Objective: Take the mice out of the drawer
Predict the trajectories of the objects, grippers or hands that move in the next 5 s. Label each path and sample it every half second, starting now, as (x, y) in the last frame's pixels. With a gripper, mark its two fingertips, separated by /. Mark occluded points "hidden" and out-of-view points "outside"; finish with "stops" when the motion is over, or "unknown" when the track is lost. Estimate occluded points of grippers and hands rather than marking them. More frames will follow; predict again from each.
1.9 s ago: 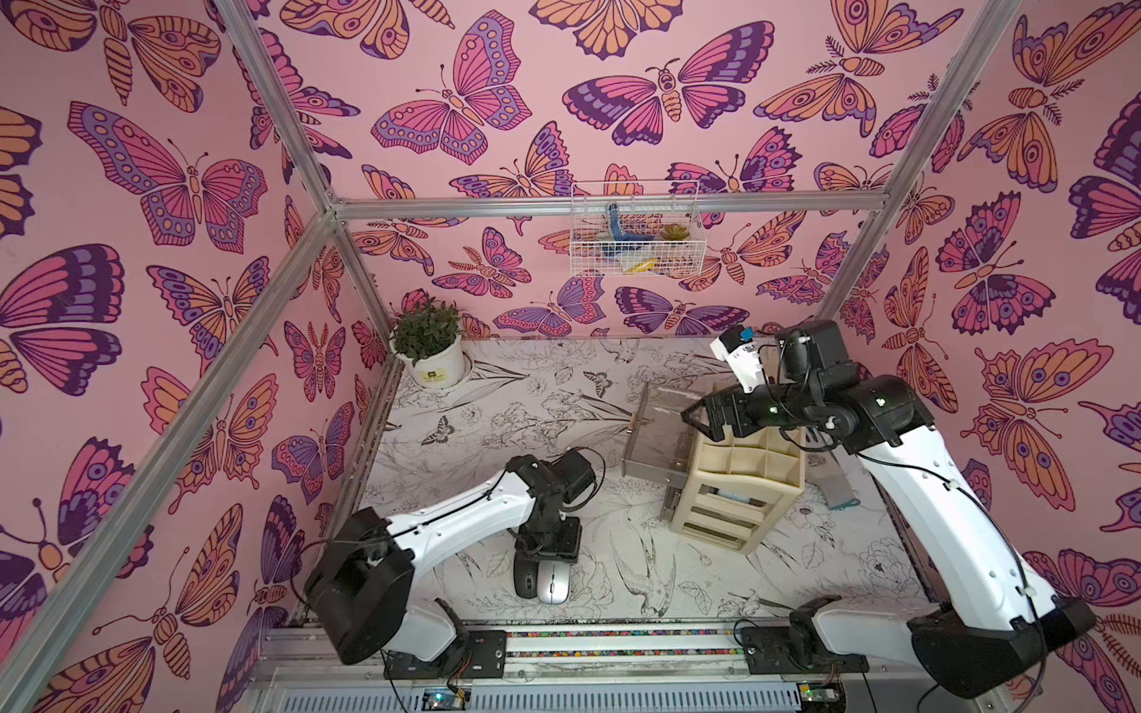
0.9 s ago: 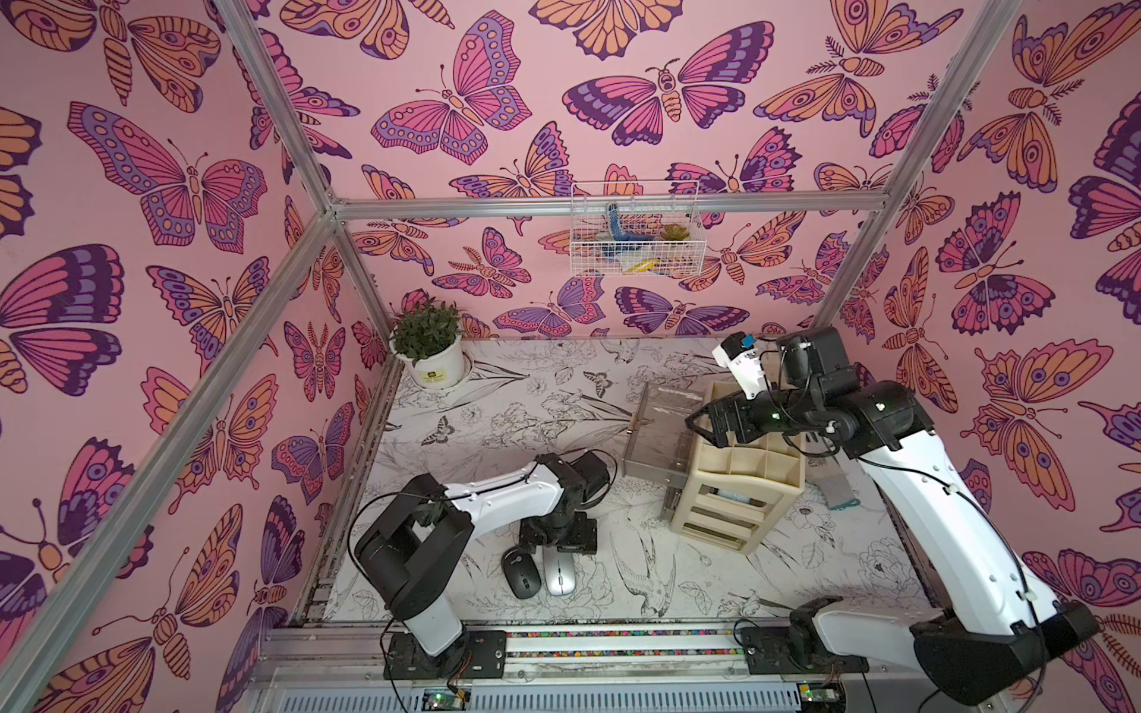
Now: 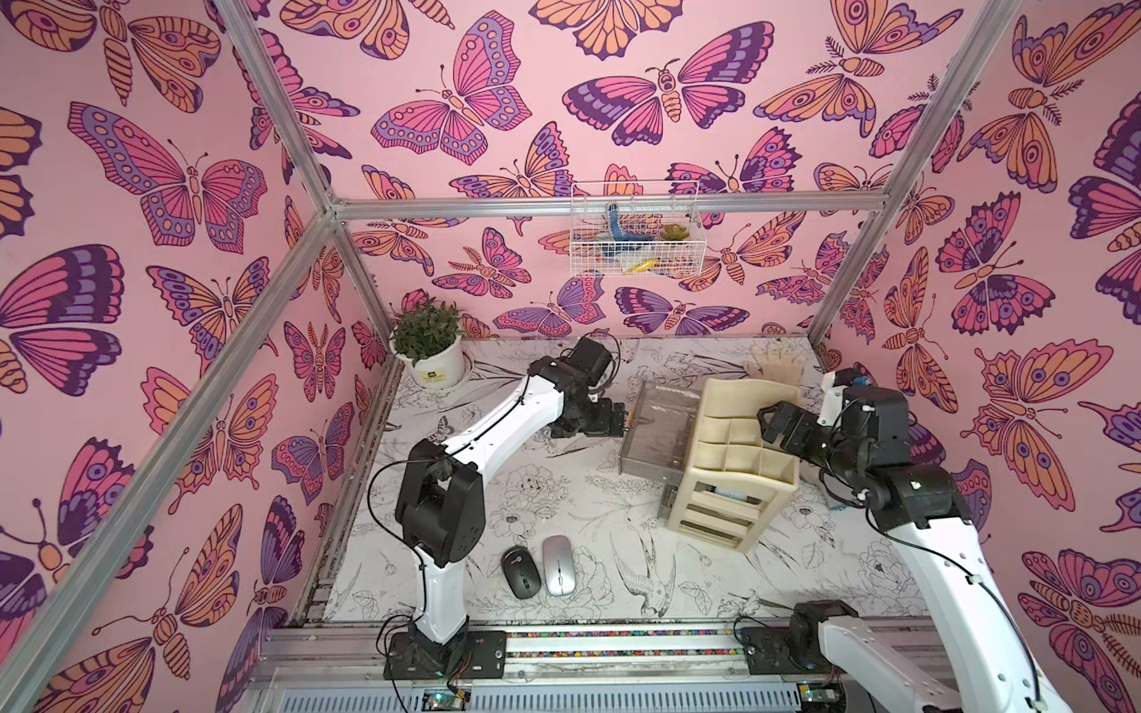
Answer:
dark gray mouse: hidden hidden hidden hidden hidden hidden hidden hidden (617, 456) (613, 457) (593, 458)
cream desk organizer: (735, 463) (683, 428) stops
translucent drawer with gold handle: hidden (665, 449) (665, 448) (664, 447) (663, 447) (663, 447) (665, 447) (658, 448) (642, 450) (631, 451) (610, 452)
robot's left gripper: (577, 433)/(621, 433) (579, 457)/(625, 459) (581, 455)/(628, 457) (562, 454)/(608, 453) (583, 449)/(604, 432) (612, 443)/(622, 429) (629, 438)/(633, 431) (612, 443)/(613, 440) (561, 458)/(588, 443) (575, 449)/(613, 446) (529, 451)/(573, 454)
robot's right gripper: (758, 413)/(801, 434) (690, 377)/(710, 394) (703, 376)/(736, 387) (706, 376)/(741, 386) (706, 376)/(741, 386) (704, 376)/(738, 385) (704, 376)/(737, 385) (704, 376)/(738, 386) (704, 376)/(738, 385) (702, 377)/(738, 385) (709, 375)/(751, 381)

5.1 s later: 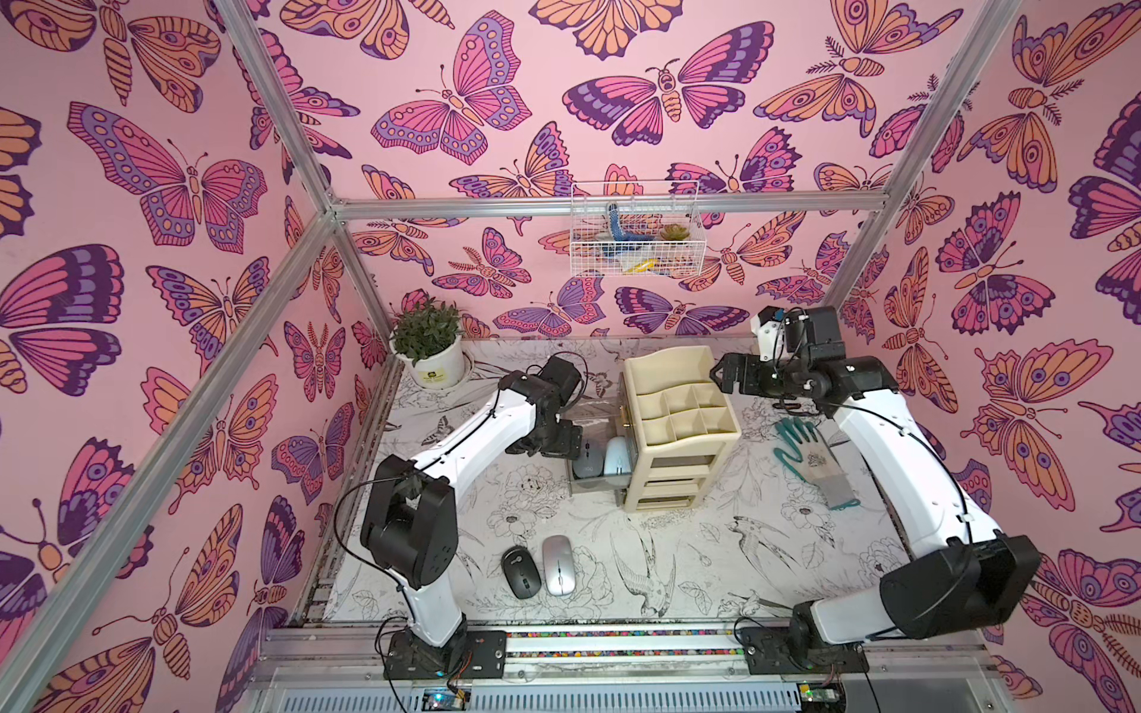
dark gray mouse: (588, 458) (588, 460) (585, 462) (586, 462) (601, 474) (603, 476) (603, 476) (610, 479) (611, 474) (614, 463) (617, 483)
light blue mouse: (619, 458) (617, 460) (613, 462) (615, 462) (634, 468) (636, 469) (636, 469) (644, 469) stops
robot's left gripper: (524, 450)/(569, 454) (525, 450)/(570, 455) (505, 441)/(554, 440) (466, 445)/(515, 435) (467, 450)/(515, 440) stops
robot's right gripper: (713, 374)/(756, 379) (711, 362)/(758, 361) (619, 387)/(655, 372) (566, 448)/(584, 439) (595, 472)/(623, 458) (593, 487)/(621, 471) (594, 495)/(621, 479) (598, 494)/(631, 474) (603, 488)/(623, 474) (606, 472)/(630, 455) (602, 485)/(627, 464)

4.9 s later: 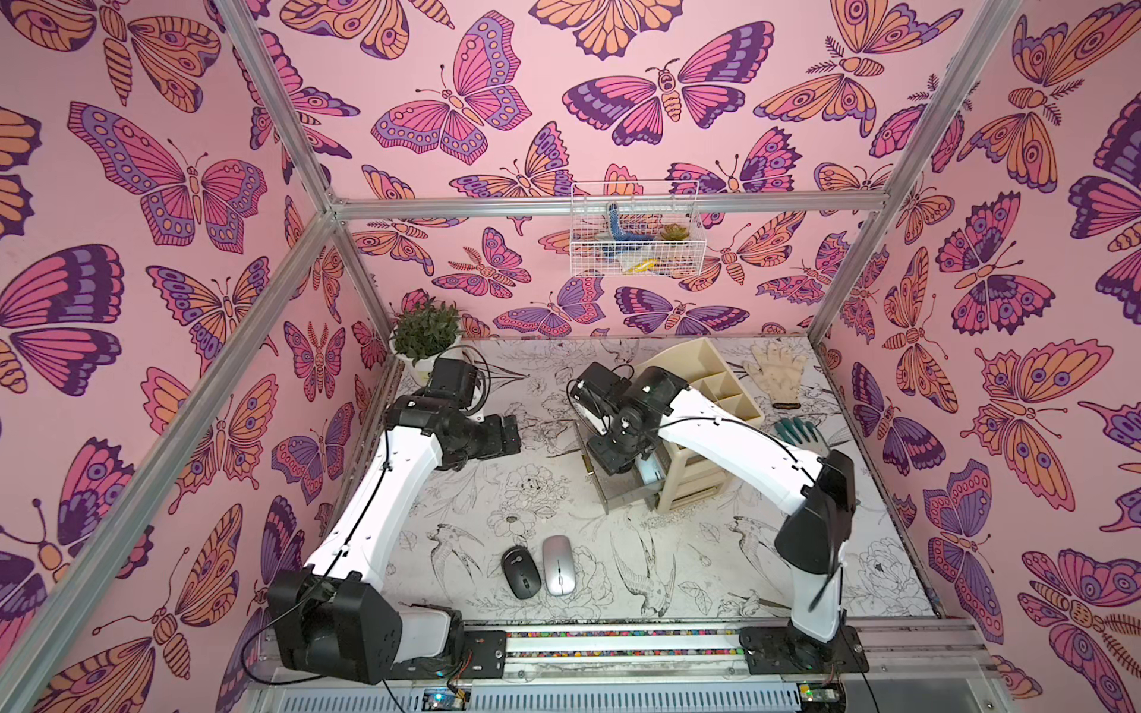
dark gray mouse: (611, 451) (633, 572) (588, 572) stops
light blue mouse: (647, 463) (647, 463) (647, 463) (647, 463) (647, 463) (647, 463) (646, 463) (641, 465) (636, 472) (628, 485) (628, 484)
robot's left gripper: (473, 454)/(520, 443) (477, 453)/(523, 443) (476, 451)/(522, 440) (477, 451)/(523, 441) (493, 429)/(539, 420) (597, 439)/(600, 439) (634, 435)/(635, 435) (646, 437)/(647, 437) (638, 446)/(639, 446) (605, 469)/(606, 469) (603, 462)/(626, 466)
robot's right gripper: (602, 464)/(626, 445) (620, 582)/(646, 561) (577, 587)/(604, 573) (565, 584)/(608, 561) (629, 435)/(680, 420) (723, 380)/(774, 383) (712, 390)/(760, 392) (707, 391)/(753, 393) (703, 395)/(748, 396) stops

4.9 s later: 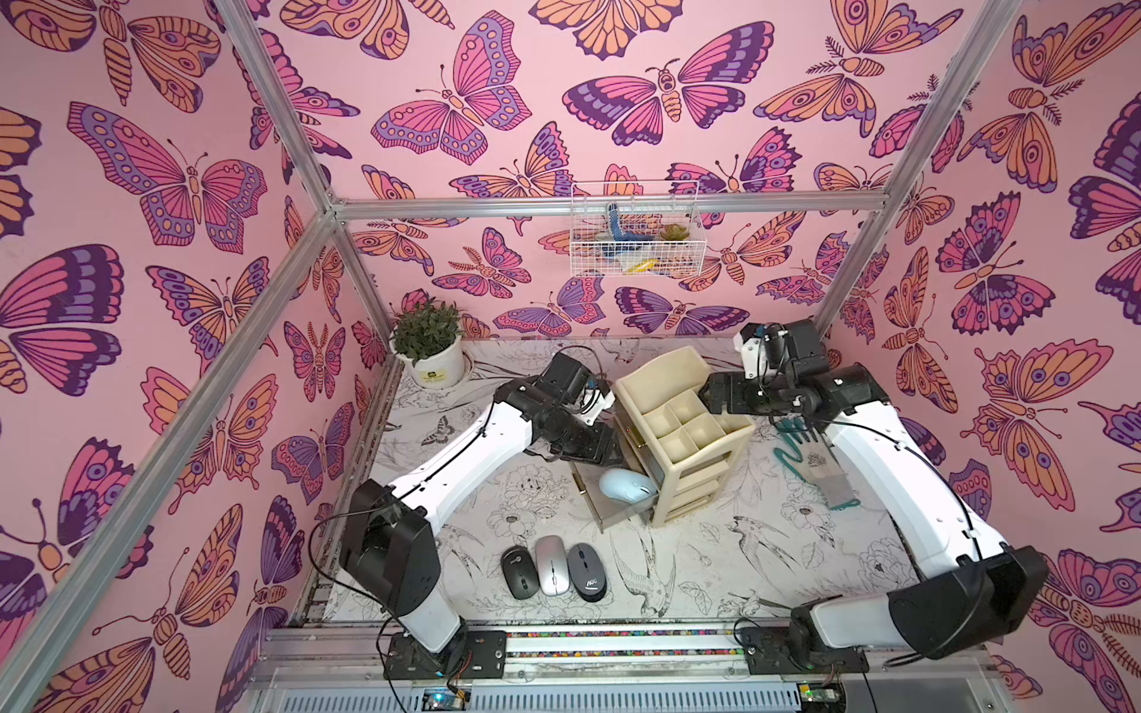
light blue mouse: (628, 485) (628, 482) (628, 481) (628, 481) (629, 481) (621, 480) (608, 475) stops
robot's left gripper: (598, 457)/(623, 461) (624, 480)/(625, 480) (630, 480)/(631, 480) (645, 465)/(646, 465) (645, 474)/(646, 474) (642, 481)/(643, 480) (610, 465)/(611, 465) (530, 426)/(565, 412) (470, 456)/(504, 432) stops
robot's right gripper: (700, 395)/(744, 396) (702, 393)/(746, 395) (702, 392)/(745, 395) (698, 391)/(741, 393) (698, 391)/(741, 393) (696, 390)/(739, 393) (692, 391)/(733, 393) (677, 364)/(722, 352) (599, 445)/(625, 409) (607, 434)/(628, 390) (587, 461)/(603, 411)

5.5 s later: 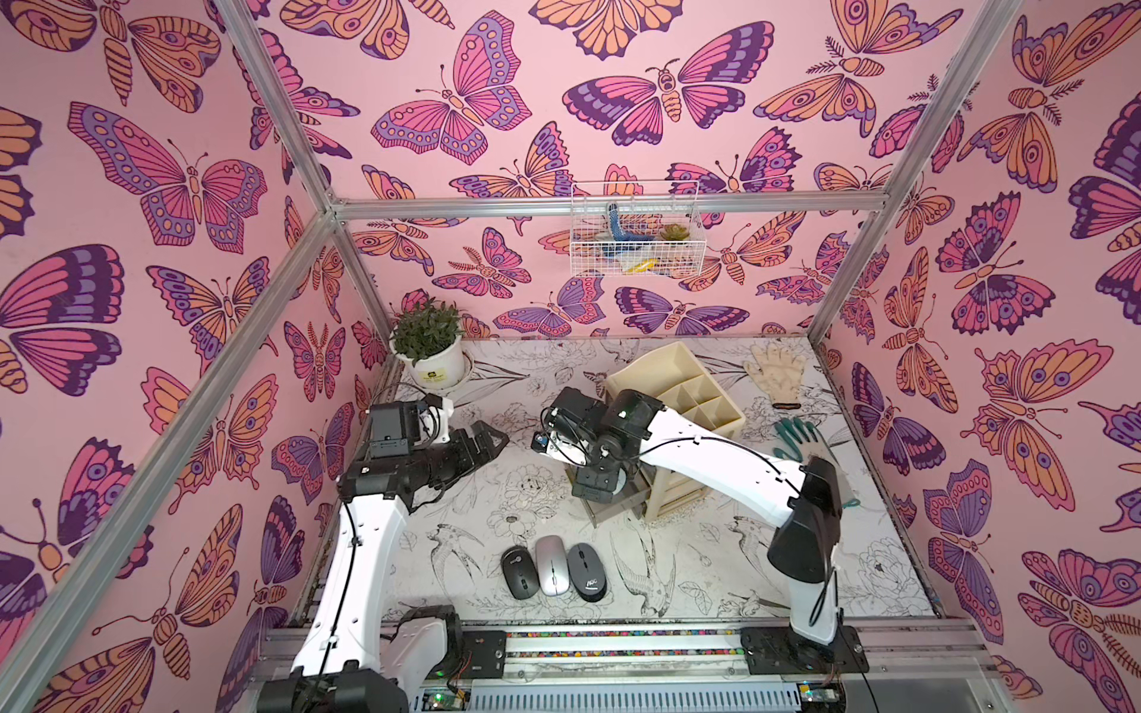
light blue mouse: (601, 474) (605, 471) (608, 465) (611, 456) (626, 503) (634, 545) (628, 566) (620, 565) stops
translucent drawer with gold handle: (603, 471) (609, 466) (608, 460) (608, 458) (606, 456) (604, 455) (604, 455) (604, 455) (604, 455) (621, 452) (647, 449)
robot's left gripper: (474, 461)/(507, 438) (474, 461)/(507, 438) (475, 461)/(508, 438) (475, 461)/(508, 438) (476, 461)/(509, 439) (485, 459)/(518, 438) (494, 455)/(528, 436) (495, 456)/(529, 436) (501, 467)/(537, 445) (536, 468)/(574, 452) (579, 454)/(619, 444)
robot's right gripper: (588, 492)/(599, 444) (590, 487)/(602, 444) (601, 486)/(613, 444) (601, 470)/(610, 445) (594, 461)/(607, 432) (633, 567)/(654, 547) (611, 571)/(637, 559) (588, 564)/(632, 539) (633, 383)/(687, 368) (712, 364)/(757, 372) (678, 375)/(710, 387)

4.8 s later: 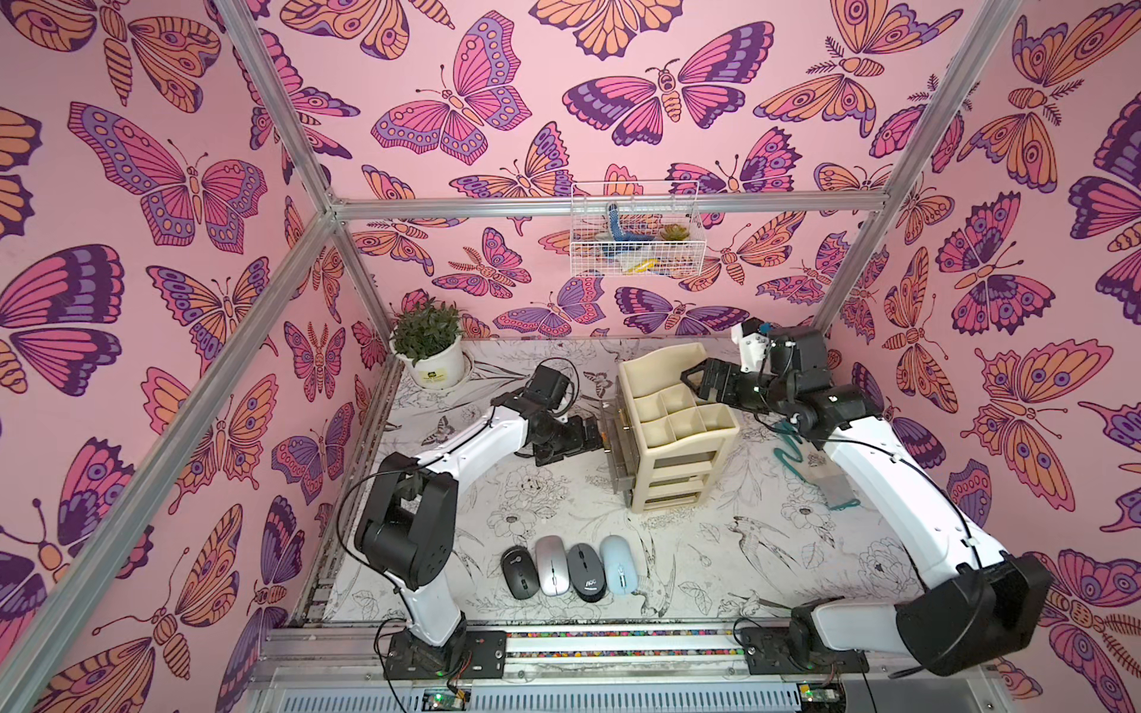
translucent drawer with gold handle: hidden (653, 463) (653, 463) (653, 463) (658, 463) (660, 463) (658, 463) (641, 463) (611, 465) (602, 465) (601, 465)
robot's left gripper: (564, 457)/(603, 445) (574, 455)/(611, 441) (595, 452)/(604, 444) (610, 459)/(617, 450) (623, 450)/(624, 448) (622, 455)/(626, 448) (628, 449)/(629, 447) (610, 457)/(611, 455) (567, 459)/(568, 456) (553, 461)/(580, 449) (534, 473)/(568, 468)

